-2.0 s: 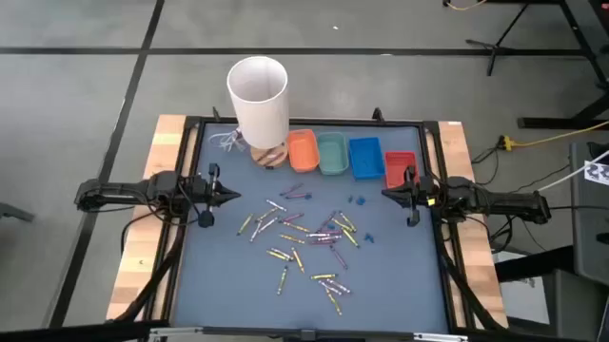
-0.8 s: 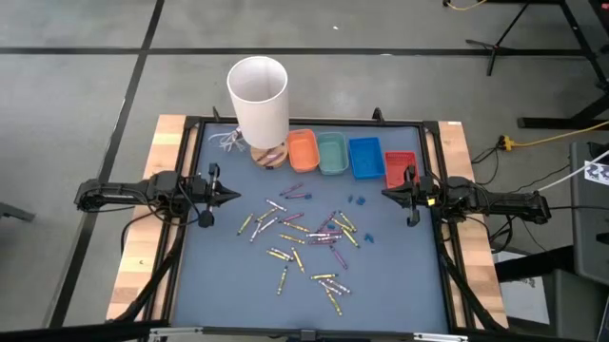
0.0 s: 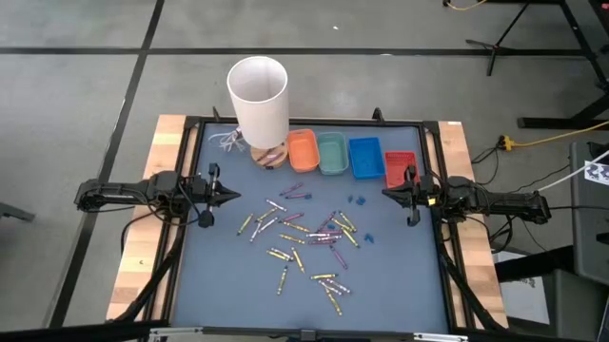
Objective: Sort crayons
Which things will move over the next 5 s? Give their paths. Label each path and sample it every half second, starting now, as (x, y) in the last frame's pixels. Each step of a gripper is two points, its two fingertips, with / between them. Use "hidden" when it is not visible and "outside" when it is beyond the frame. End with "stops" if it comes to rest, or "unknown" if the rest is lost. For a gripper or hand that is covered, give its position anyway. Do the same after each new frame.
robot's right gripper: (382, 192)/(382, 192) (387, 189)/(387, 185) (399, 186)/(396, 175) (363, 202)/(362, 192) (345, 209)/(346, 199) (343, 210)/(346, 201) (344, 216)/(347, 207) (343, 221)/(346, 211) (343, 221)/(346, 211) (343, 219)/(345, 214) (344, 217)/(345, 216)

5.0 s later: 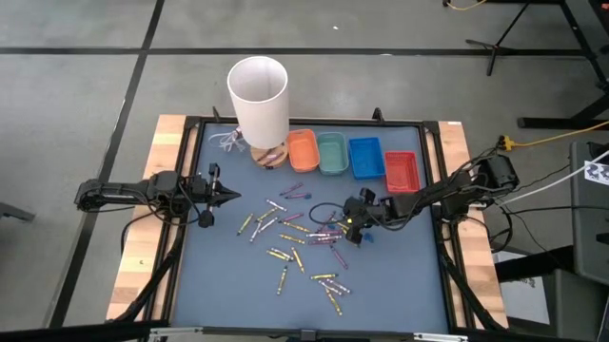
robot's left gripper: (241, 196)/(241, 196) (241, 196)/(241, 196) (241, 196)/(241, 196) (241, 196)/(241, 196) (241, 196)/(241, 196) (241, 196)/(241, 196) (242, 196)/(242, 196) (251, 199)/(251, 200) (274, 188)/(274, 197) (289, 177)/(292, 185) (289, 184)/(291, 189)
robot's right gripper: (344, 217)/(345, 216) (344, 218)/(344, 217) (358, 193)/(358, 191) (389, 160)/(390, 159) (396, 156)/(397, 156) stops

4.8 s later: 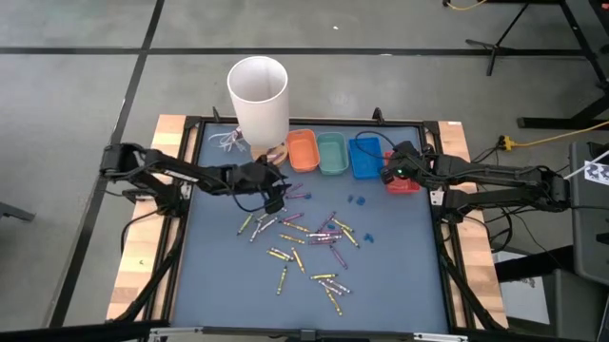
purple crayon: (291, 189) (291, 189) (291, 189) (291, 189) (292, 189) (292, 189) (292, 189) (293, 187) (302, 169) (308, 154) (309, 155)
robot's left gripper: (290, 180)/(292, 186) (289, 187)/(290, 192) (288, 188)/(290, 193) (287, 189)/(289, 193) (287, 192)/(288, 197) (286, 192)/(288, 196) (288, 192)/(289, 194) (294, 190)/(294, 190) (313, 176)/(313, 177) (308, 156)/(309, 157) (308, 158)/(309, 159)

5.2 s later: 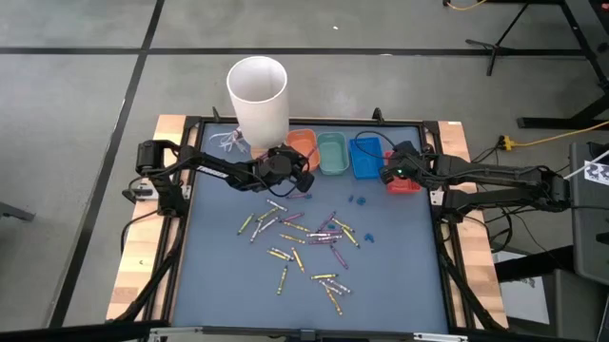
robot's left gripper: (308, 159)/(309, 159) (306, 158)/(307, 159) (304, 156)/(309, 160) (317, 180)/(319, 183) (320, 207)/(321, 210) (319, 217)/(319, 221) stops
robot's right gripper: (392, 158)/(399, 155) (392, 158)/(399, 155) (390, 161)/(397, 158) (371, 175)/(375, 171) (359, 200)/(361, 194) (347, 218)/(349, 211) (340, 225)/(342, 218) (337, 226)/(339, 219) (337, 224)/(340, 217) stops

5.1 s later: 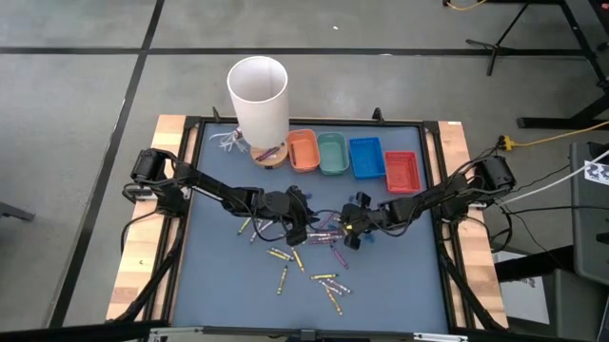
yellow crayon: (343, 223) (348, 216) (383, 175) hidden hidden hidden hidden hidden hidden hidden hidden
robot's left gripper: (319, 217)/(319, 221) (311, 214)/(311, 218) (297, 216)/(297, 220) (292, 218)/(292, 221) (259, 218)/(261, 221) (248, 225)/(250, 228) (247, 229)/(250, 232) (258, 234)/(260, 237) (256, 237)/(259, 240) stops
robot's right gripper: (340, 221)/(340, 220) (346, 212)/(346, 211) (380, 171)/(381, 170) (399, 163)/(401, 162) (401, 164)/(403, 164) (399, 167)/(403, 165) stops

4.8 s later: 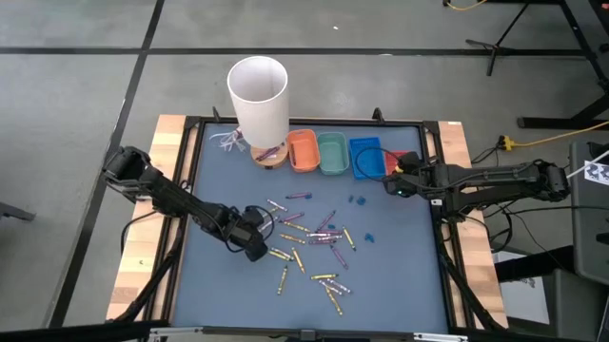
white crayon: hidden hidden hidden hidden hidden (314, 194) (335, 182) (338, 168) (336, 158) stops
robot's left gripper: (255, 236)/(257, 239) (250, 231)/(252, 234) (250, 232)/(252, 235) (252, 234)/(252, 234) (269, 234)/(269, 234) (309, 201)/(309, 201) (340, 183)/(341, 183) (339, 163)/(339, 163) (339, 158)/(340, 158) (337, 157)/(342, 157) (348, 174)/(351, 177)
robot's right gripper: (396, 168)/(406, 164) (396, 168)/(406, 164) (396, 168)/(406, 164) (396, 168)/(406, 164) (395, 168)/(404, 164) (389, 166)/(398, 163) stops

